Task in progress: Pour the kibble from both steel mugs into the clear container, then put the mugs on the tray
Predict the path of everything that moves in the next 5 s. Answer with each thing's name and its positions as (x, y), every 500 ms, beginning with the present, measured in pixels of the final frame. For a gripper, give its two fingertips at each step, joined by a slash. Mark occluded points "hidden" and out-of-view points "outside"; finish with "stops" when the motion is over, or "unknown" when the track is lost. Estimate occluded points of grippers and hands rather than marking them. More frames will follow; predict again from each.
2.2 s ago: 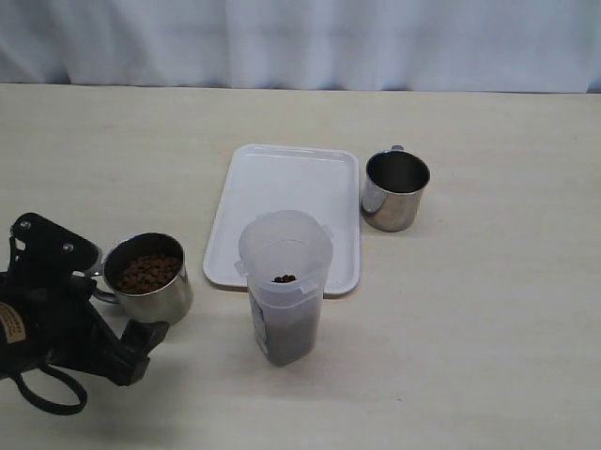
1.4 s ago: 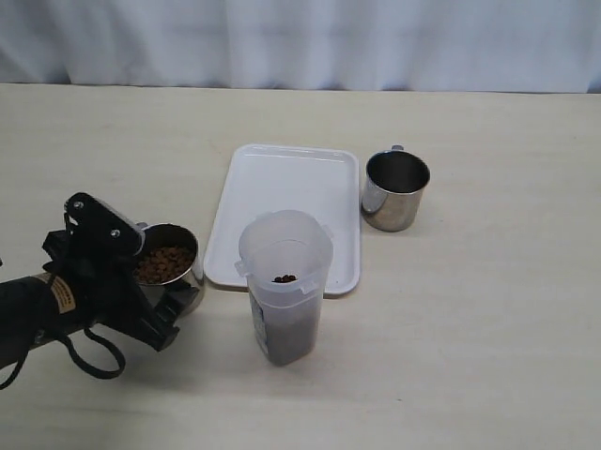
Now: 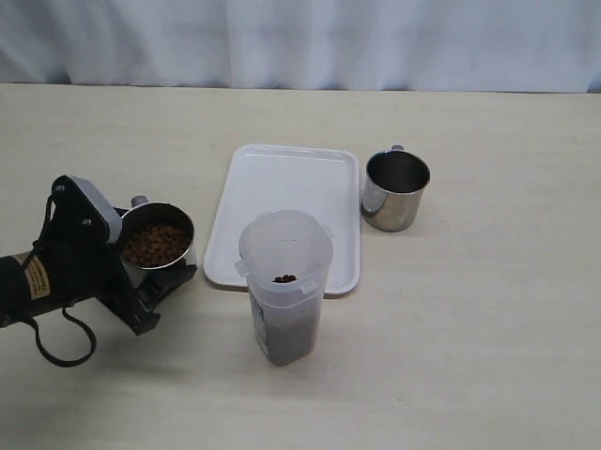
steel mug: (158, 248) (134, 208) (111, 168) (85, 127) (155, 172) (191, 163) (212, 155) (220, 153) (226, 162) (233, 165) (239, 167)
robot's left gripper: (167, 231)/(196, 270) (78, 147)/(129, 189) (110, 139)/(160, 191) (68, 93)/(126, 147) (137, 136)/(185, 203) (184, 120)/(221, 187) (212, 102)/(245, 173) (225, 97)/(247, 172) (234, 111)/(248, 184) (252, 116)/(256, 186) (258, 116)/(254, 184)

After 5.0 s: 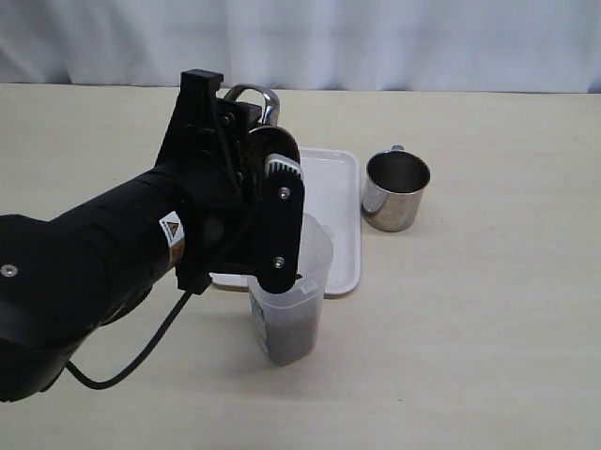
steel mug: (239, 167) (244, 163) (247, 160) (247, 156) (247, 154) (249, 151) (255, 146) (262, 138) (257, 131) (262, 130) (275, 135)
robot's left gripper: (258, 116)/(254, 184) (269, 107)/(255, 175) (279, 114)/(255, 177) (282, 116)/(252, 174) (285, 118)/(249, 173) (288, 121)/(249, 172) (305, 109)/(262, 161) (311, 114)/(259, 155) (305, 110)/(249, 145) (310, 110)/(252, 142) (334, 122)/(267, 145)

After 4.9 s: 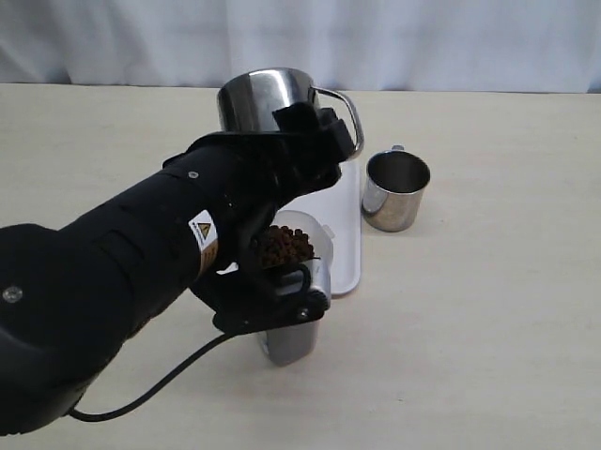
steel mug: (275, 131) (285, 152) (288, 163) (277, 157) (262, 144) (247, 130) (246, 138) (252, 156) (258, 168) (267, 171) (269, 172)
robot's left gripper: (332, 119)/(268, 147) (334, 143)/(265, 156) (357, 159)/(281, 166) (283, 112)/(249, 176) (243, 36)/(272, 103) (247, 94)/(275, 130) (263, 120)/(288, 149) (265, 144)/(288, 171) (266, 151)/(289, 178) (277, 131)/(302, 163) (187, 70)/(190, 71)

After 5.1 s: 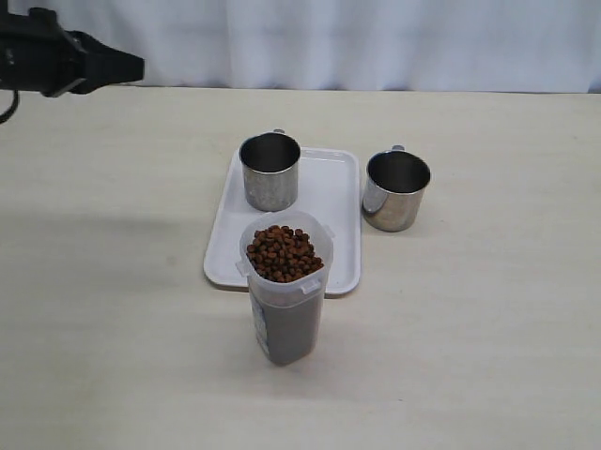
robot's left gripper: (149, 67)/(149, 67) outside outside outside outside outside outside outside stops

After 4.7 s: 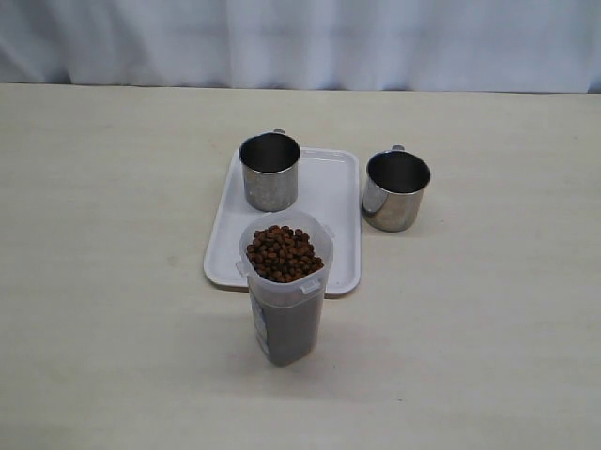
steel mug: (395, 189) (395, 189) (395, 189) (395, 189) (396, 188) (390, 193) (387, 185) (357, 182) (330, 193) (325, 198) (324, 199)
robot's right gripper: outside outside (541, 210)/(569, 198) (400, 211)/(438, 188) (379, 207)/(408, 180) (371, 200)/(395, 173) (367, 198)/(389, 166) (349, 189)/(370, 153) (311, 210)/(329, 171) (306, 213)/(326, 175) (301, 204)/(324, 164)

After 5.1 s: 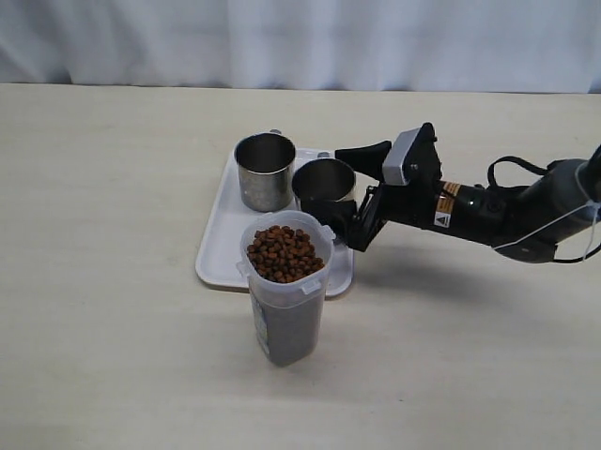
robot's right gripper: (300, 201)/(324, 162) (321, 166)/(347, 137) (411, 142)/(415, 140) (362, 222)/(364, 221) (353, 201)/(355, 200) (350, 199)/(352, 198) (340, 205)/(341, 204) (482, 142)/(486, 141) outside outside outside

